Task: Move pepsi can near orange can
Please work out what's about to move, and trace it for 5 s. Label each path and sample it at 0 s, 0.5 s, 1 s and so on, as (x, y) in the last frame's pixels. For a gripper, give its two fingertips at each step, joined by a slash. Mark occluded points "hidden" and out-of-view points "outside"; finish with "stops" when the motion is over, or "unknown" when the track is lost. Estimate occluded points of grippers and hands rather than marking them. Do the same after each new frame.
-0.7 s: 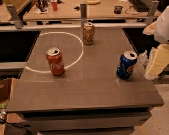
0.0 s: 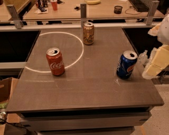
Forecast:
robot gripper: (145, 76)/(149, 33) (150, 83)/(161, 22) (151, 85)/(164, 26) (151, 86)/(162, 39) (151, 87)/(160, 51) (146, 88)/(156, 53) (141, 89)/(151, 54) (136, 90)/(147, 55) (129, 86)/(146, 54) (121, 80)/(143, 51) (115, 75)/(137, 52)

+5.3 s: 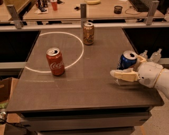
blue Pepsi can: (127, 65) (124, 64) (121, 62) (119, 55) (117, 47) (115, 42) (114, 40) (114, 35) (114, 31) (110, 31) (104, 32)
robot gripper: (111, 73)/(133, 53) (111, 67)/(127, 56) (110, 63)/(125, 54) (109, 56)/(122, 47) (107, 49)/(120, 40) (106, 44)/(118, 35) (106, 42)/(117, 33) (106, 36)/(117, 29) (106, 31)/(117, 26) (102, 30)/(113, 26) (97, 32)/(107, 27)

